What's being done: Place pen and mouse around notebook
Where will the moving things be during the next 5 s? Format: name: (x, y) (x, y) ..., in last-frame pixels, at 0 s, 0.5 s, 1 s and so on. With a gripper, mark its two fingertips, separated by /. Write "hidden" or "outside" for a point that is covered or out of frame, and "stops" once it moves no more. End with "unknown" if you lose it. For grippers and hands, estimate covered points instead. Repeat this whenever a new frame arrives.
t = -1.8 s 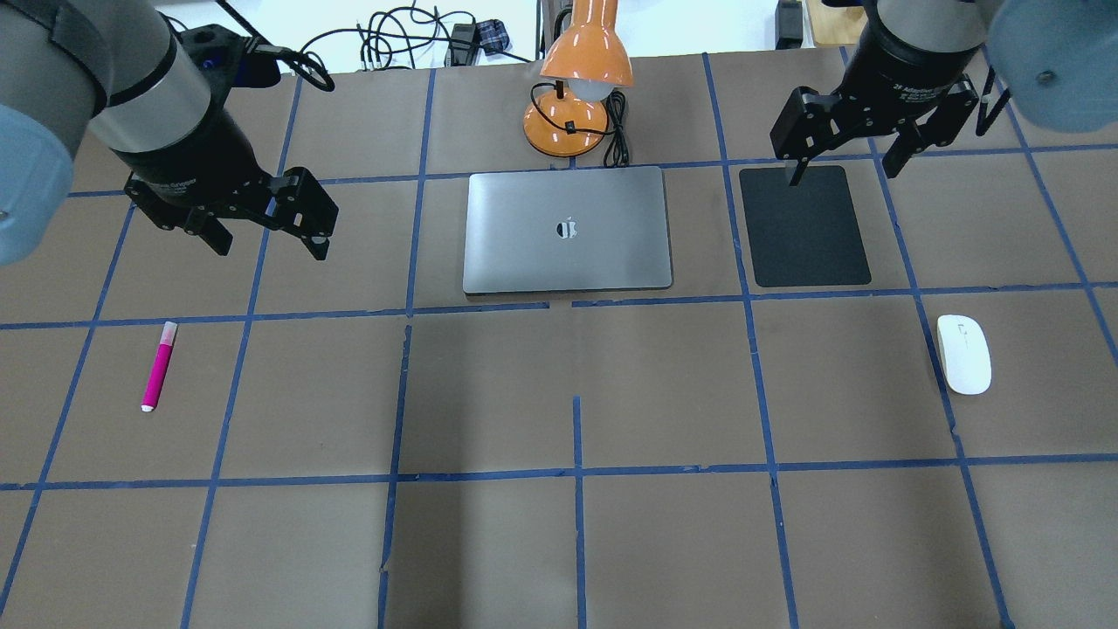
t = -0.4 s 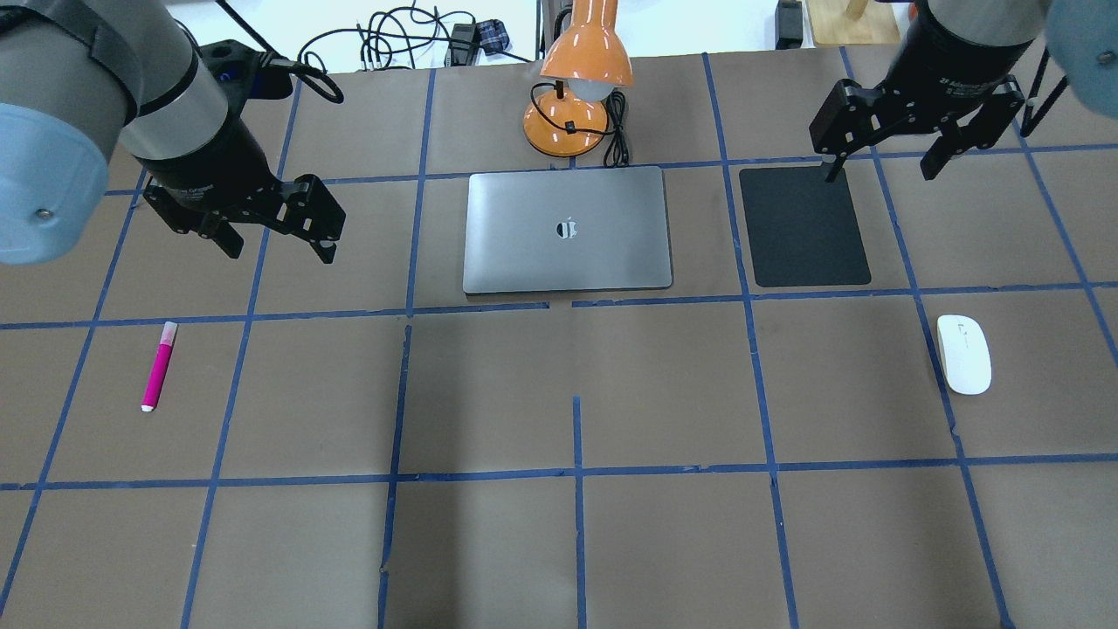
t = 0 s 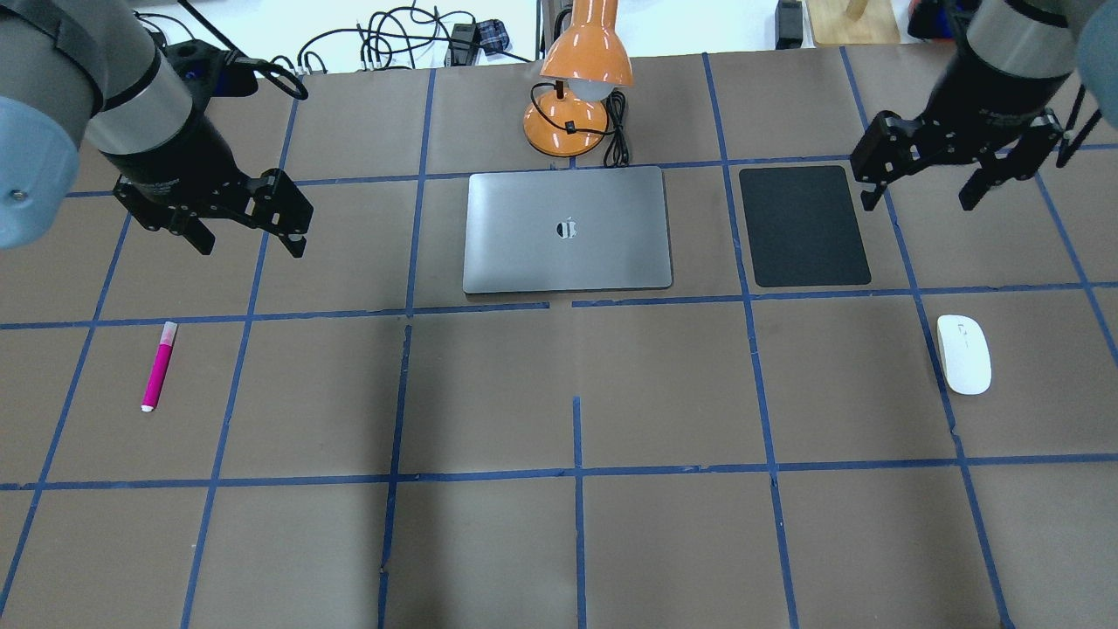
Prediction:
pink pen: (159, 365) (159, 365) (159, 365) (159, 365) (159, 365) (159, 365) (159, 365) (159, 365) (155, 366) (148, 366) (180, 314)
white computer mouse: (964, 355) (964, 355) (964, 355) (964, 355) (964, 355) (966, 353) (980, 333) (924, 253) (860, 208) (788, 212) (792, 213)
robot's left gripper: (216, 249)/(299, 251) (155, 267)/(231, 267) (121, 303)/(189, 305) (104, 339)/(167, 337) (114, 345)/(174, 342) (124, 348)/(183, 344) (132, 352)/(189, 349) (144, 359)/(187, 356) (150, 362)/(180, 360) (145, 366)/(156, 366) (151, 320)/(162, 320)
robot's right gripper: (870, 205)/(960, 205) (930, 298)/(1006, 301) (931, 330)/(999, 331) (929, 335)/(996, 336) (926, 344)/(993, 345) (934, 349)/(996, 349) (954, 329)/(998, 329) (929, 246)/(972, 241) (824, 196)/(862, 192) (765, 208)/(802, 206) (767, 211)/(803, 207)

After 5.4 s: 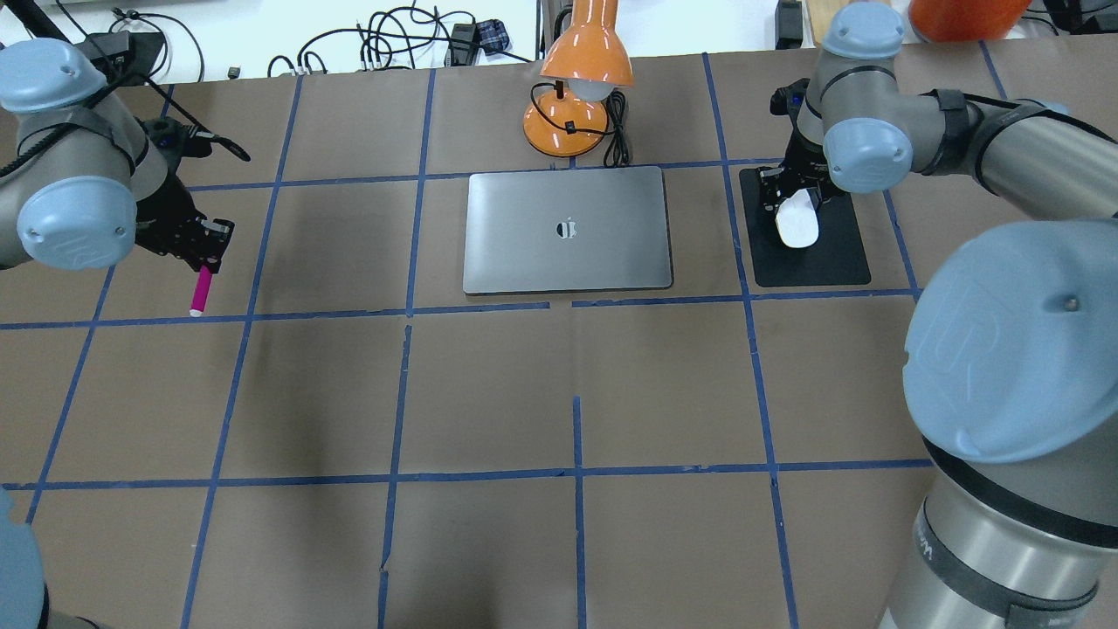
pink pen: (206, 271) (272, 258) (359, 263) (442, 295) (498, 329) (527, 341) (553, 328) (574, 329) (576, 344) (576, 356) (578, 359)
robot's left gripper: (203, 269)/(215, 269) (270, 252)/(282, 251) (351, 260)/(363, 256) (441, 297)/(452, 290) (498, 340)/(506, 332) (520, 347)/(527, 337) (547, 333)/(552, 323) (571, 335)/(573, 325) (570, 353)/(572, 342) (570, 363)/(572, 352) (573, 370)/(576, 352)
robot's right gripper: (773, 214)/(810, 210) (776, 215)/(814, 210) (774, 194)/(833, 186) (793, 147)/(866, 141) (769, 153)/(856, 148) (756, 178)/(842, 175) (756, 182)/(841, 179) (773, 186)/(860, 177) stops

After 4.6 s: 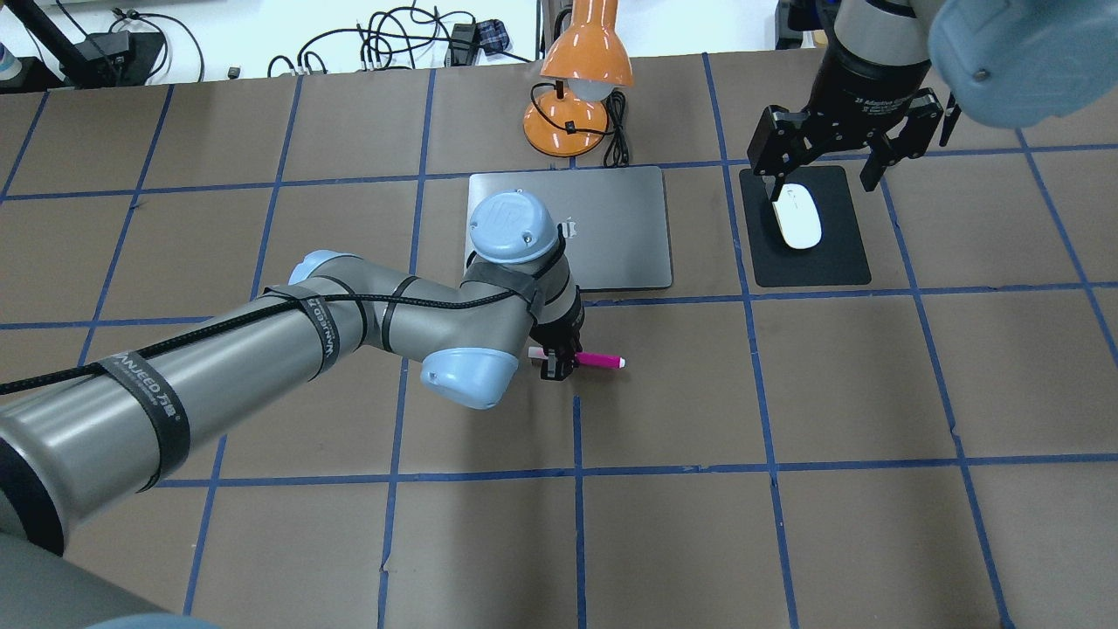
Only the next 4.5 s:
robot's left gripper: (572, 364)/(573, 353) (572, 373)/(577, 347) (563, 361)/(574, 317) (509, 325)/(536, 282) (419, 294)/(475, 253) (300, 247)/(375, 226) (262, 250)/(344, 234) (265, 256)/(349, 247) (258, 251)/(343, 247) (245, 253)/(330, 250)

